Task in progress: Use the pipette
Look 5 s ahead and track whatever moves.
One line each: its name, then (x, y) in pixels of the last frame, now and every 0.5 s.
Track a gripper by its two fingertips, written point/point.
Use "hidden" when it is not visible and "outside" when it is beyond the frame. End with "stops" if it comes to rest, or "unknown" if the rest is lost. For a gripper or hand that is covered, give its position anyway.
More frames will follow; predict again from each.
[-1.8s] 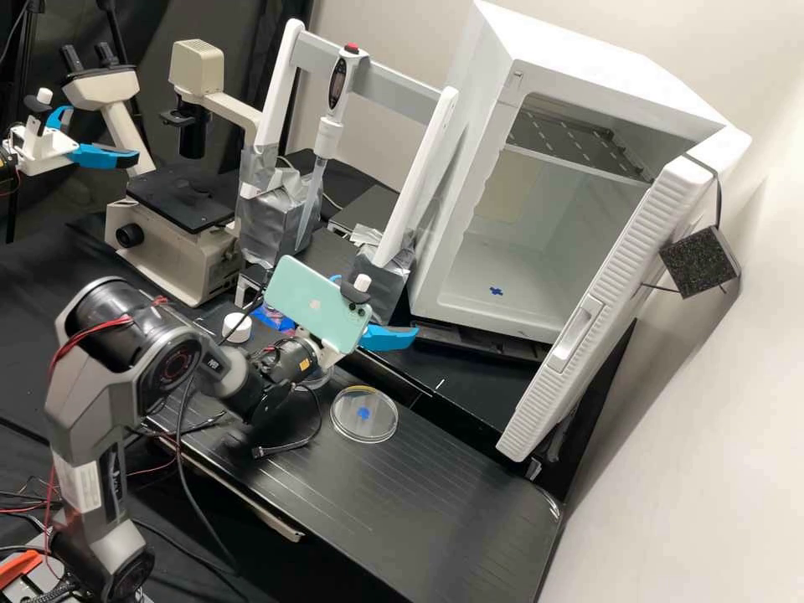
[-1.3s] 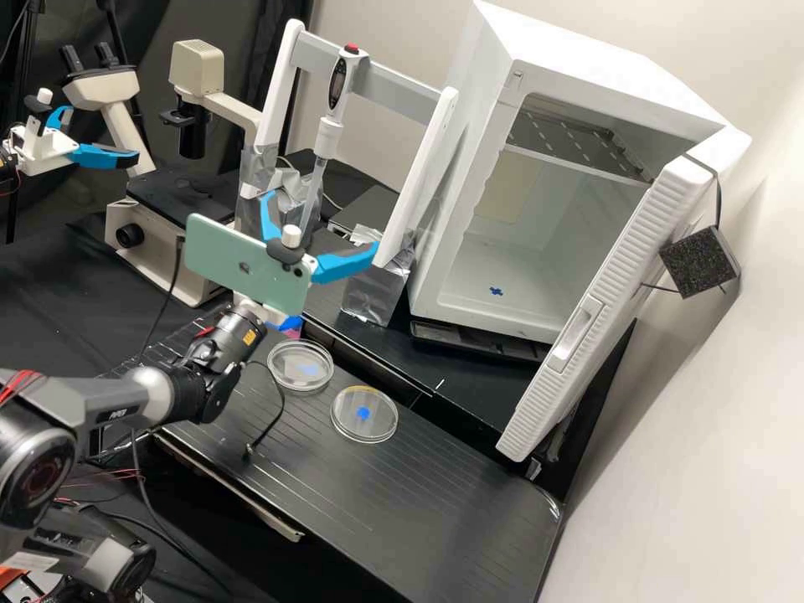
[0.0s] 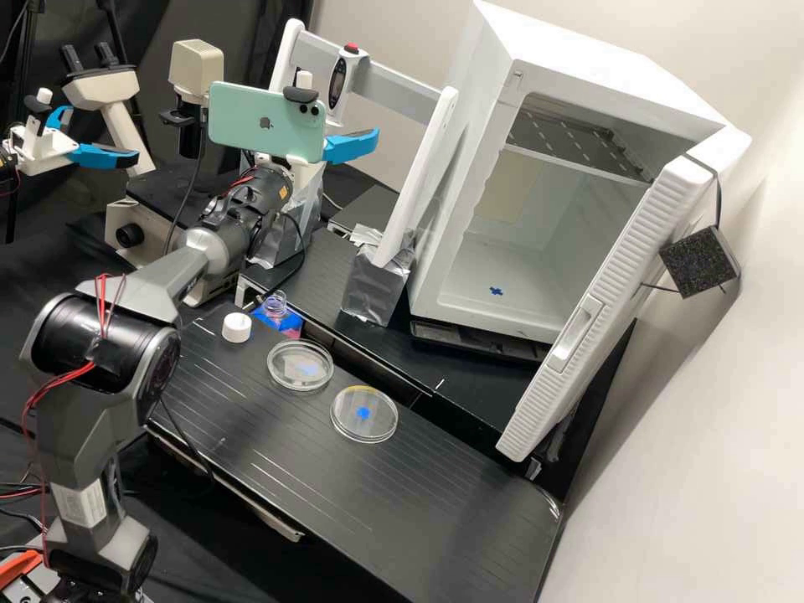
white pipette with red button: (327, 141) (327, 141) (327, 141) (327, 141) (327, 141) (329, 141) (329, 141) (331, 138) (335, 134) (343, 125) (332, 141)
robot's right gripper: (372, 136)/(279, 111) (348, 129)/(320, 120) (353, 132)/(324, 123) (356, 134)/(328, 124) (351, 131)/(323, 122) (351, 131)/(323, 123) (351, 132)/(323, 124) (350, 131)/(322, 122) (358, 125)/(330, 115) (368, 114)/(339, 102) (365, 134)/(336, 119)

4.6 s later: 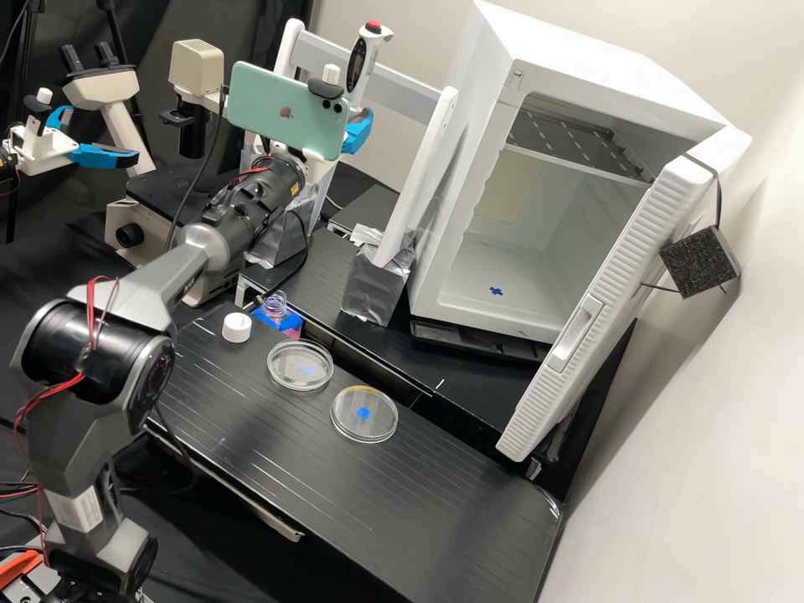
white pipette with red button: (340, 124) (330, 145) (309, 168) (307, 183) (307, 200) (303, 210) (294, 227) (289, 246) (289, 239) (291, 210) (293, 197)
robot's right gripper: (368, 115)/(339, 102) (361, 139)/(331, 124) (333, 162)/(303, 148) (332, 175)/(302, 162) (333, 191)/(304, 177) (329, 202)/(300, 188) (317, 215)/(289, 204) (312, 238)/(285, 228) (314, 230)/(286, 220) (315, 201)/(286, 189) (317, 186)/(286, 172)

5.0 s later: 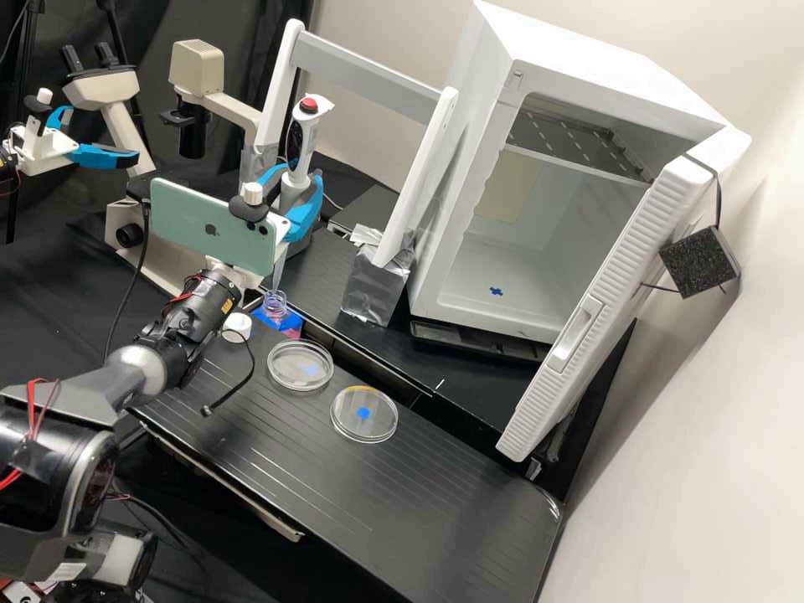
white pipette with red button: (293, 197) (318, 239) (335, 271) (352, 303) (332, 276) (251, 156) (307, 131) (323, 113) (324, 123) stops
robot's right gripper: (317, 186)/(286, 172) (351, 230)/(318, 210) (381, 284)/(352, 256) (386, 297)/(358, 267) (370, 270)/(339, 243) (279, 140)/(240, 134) (346, 124)/(313, 115) (348, 100)/(316, 90) (353, 120)/(324, 109) (353, 137)/(325, 125) (334, 129)/(304, 119)

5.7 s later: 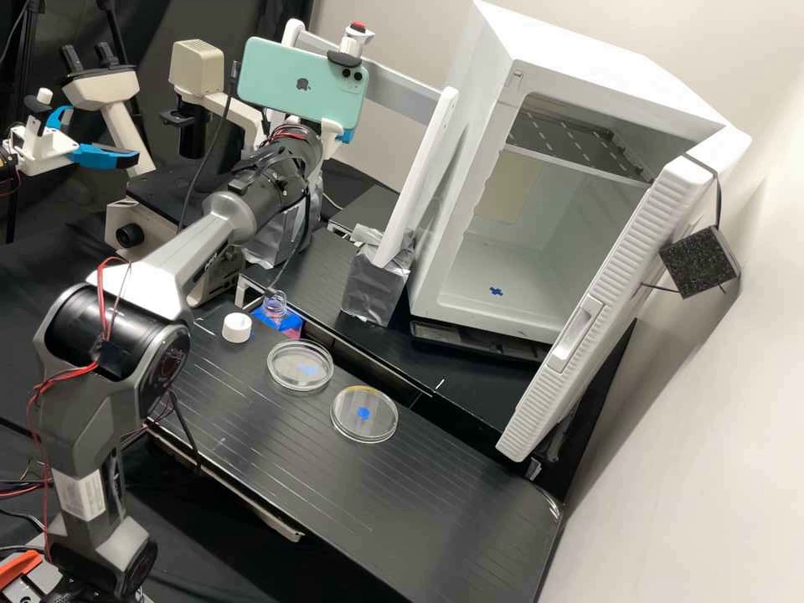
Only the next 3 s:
white pipette with red button: (328, 123) (335, 128) (337, 136) (337, 145) stops
robot's right gripper: (351, 113)/(321, 102) (356, 118)/(327, 107) (358, 124)/(329, 113) (381, 149)/(292, 113) (390, 150)/(300, 115) (389, 234)/(307, 185) (411, 241)/(323, 169)

